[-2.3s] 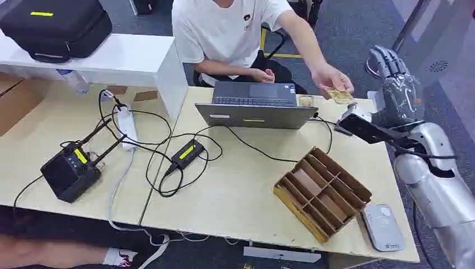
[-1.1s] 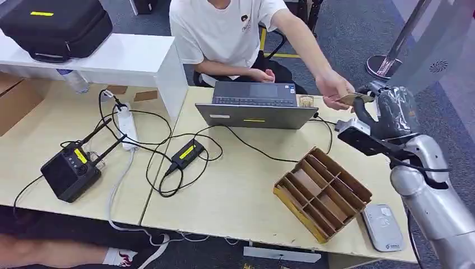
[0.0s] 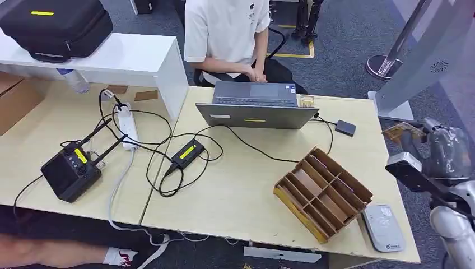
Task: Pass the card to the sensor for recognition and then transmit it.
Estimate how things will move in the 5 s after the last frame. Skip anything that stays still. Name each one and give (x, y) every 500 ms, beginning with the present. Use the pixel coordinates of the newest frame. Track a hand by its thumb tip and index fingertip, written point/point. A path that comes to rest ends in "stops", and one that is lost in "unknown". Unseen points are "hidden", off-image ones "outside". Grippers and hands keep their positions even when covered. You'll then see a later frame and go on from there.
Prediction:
gold card: (401, 132) (432, 163) (423, 184) (402, 205) (378, 225) (367, 223) (376, 182) (384, 130) (356, 79) (331, 56) hidden
wooden compartment organizer: (323, 195) (323, 195) (323, 195) (323, 195) (323, 195) (323, 195) (314, 188) (310, 184) stops
gray card reader: (383, 227) (383, 227) (383, 227) (383, 227) (382, 227) (379, 222) (386, 220) (390, 219) stops
right robot hand: (406, 134)/(410, 123) (439, 164)/(444, 155) (428, 187)/(433, 178) (406, 206)/(408, 198) (381, 223)/(380, 215) (372, 218)/(372, 211) (381, 180)/(383, 171) (389, 128)/(391, 119) (357, 79)/(359, 68) (329, 57)/(330, 46) (308, 81)/(305, 48)
human hand on the left: (257, 74)/(255, 82) (242, 72)/(240, 81) (241, 73)/(240, 81) (240, 74)/(240, 82) (240, 74)/(242, 82) (241, 74)/(243, 82) (244, 75)/(247, 82) (250, 76)/(254, 81) (254, 77)/(259, 81) stops
human hand on the right: (258, 77)/(262, 82) (244, 75)/(245, 82) (243, 76)/(245, 82) (243, 77)/(246, 83) (244, 77)/(248, 83) (246, 77)/(250, 83) (251, 75)/(255, 81) (283, 66)/(292, 68) (304, 72)/(322, 64) (307, 76)/(327, 64) (306, 66)/(320, 62)

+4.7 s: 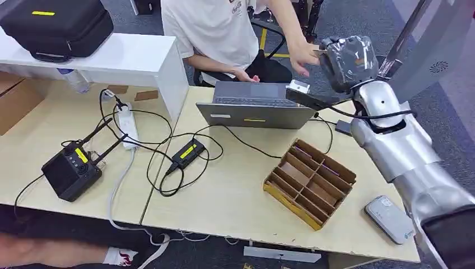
gold card: (325, 55) hidden (313, 94) (308, 100) stops
right robot hand: (324, 56)/(324, 45) (295, 103)/(289, 51) (297, 137)/(305, 87) (311, 187)/(320, 141) (317, 204)/(323, 158) (309, 206)/(309, 162) (306, 193)/(308, 151) (310, 191)/(311, 147) (311, 186)/(320, 140) (313, 183)/(323, 137) (317, 179)/(330, 132)
human hand on the left: (254, 77)/(258, 81) (256, 76)/(260, 81) (256, 76)/(260, 80) (255, 76)/(260, 80) (255, 75)/(260, 80) (255, 76)/(260, 80) (257, 75)/(260, 80) (249, 71)/(249, 80) (246, 70)/(246, 80) (250, 70)/(253, 80) (254, 71)/(257, 81)
human hand on the right: (307, 74)/(324, 62) (306, 59)/(318, 62) (310, 85)/(320, 87) (301, 100)/(315, 104) (301, 103)/(311, 106) (300, 103)/(311, 106) (285, 73)/(292, 78) (245, 75)/(249, 81) (242, 75)/(245, 81) (248, 75)/(254, 81) (253, 75)/(259, 81)

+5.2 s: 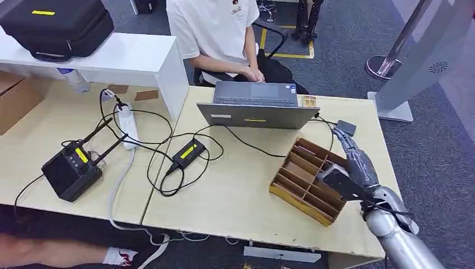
right robot hand: (318, 177)/(333, 130) (318, 178)/(333, 132) (317, 183)/(332, 137) (321, 183)/(336, 137) (324, 184)/(341, 138) (332, 183)/(349, 137) (341, 181)/(359, 136) (342, 181)/(360, 137) (337, 184)/(353, 140) (325, 183)/(341, 139) (322, 181)/(335, 142)

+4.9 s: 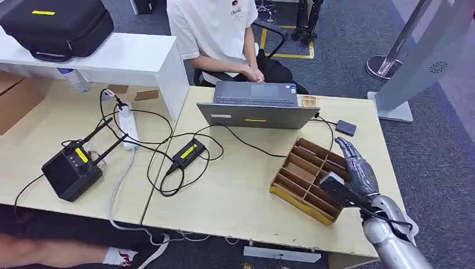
gold card: hidden (335, 167) (334, 166) (331, 166) (329, 156) (331, 123) (329, 107) (329, 61) (325, 56) (321, 62) (317, 67)
wooden compartment organizer: (315, 182) (314, 187) (312, 190) (306, 189) (306, 184) (315, 175) stops
right robot hand: (321, 183)/(336, 139) (326, 172)/(329, 153) (328, 166)/(326, 158) (325, 166)/(323, 157) (324, 156)/(322, 147) (325, 123)/(323, 115) (323, 107)/(321, 99) (323, 62)/(323, 51) (318, 60)/(319, 34) (310, 69)/(314, 24) (303, 77)/(310, 14)
human hand on the left: (255, 71)/(258, 81) (255, 71)/(258, 81) (255, 71)/(258, 81) (255, 71)/(258, 81) (255, 71)/(259, 81) (258, 71)/(261, 80) (265, 73)/(268, 79) stops
human hand on the right: (254, 75)/(260, 81) (254, 75)/(260, 81) (254, 75)/(260, 81) (254, 75)/(260, 81) (255, 75)/(260, 81) (258, 75)/(263, 82) (301, 60)/(315, 69) (307, 65)/(320, 59) (310, 65)/(321, 59) (311, 65)/(320, 63) (312, 65)/(320, 67)

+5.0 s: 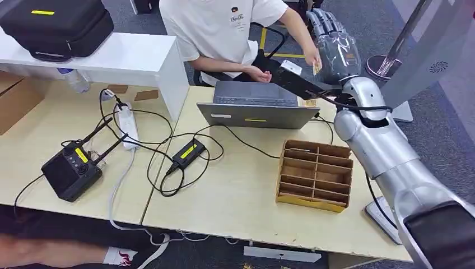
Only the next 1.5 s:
gold card: (317, 67) (313, 100) stops
right robot hand: (303, 77)/(310, 14) (352, 77)/(373, 21) outside outside
human hand on the right: (312, 65)/(320, 67) (314, 95)/(323, 98) (306, 100)/(319, 105) (305, 103)/(315, 106)

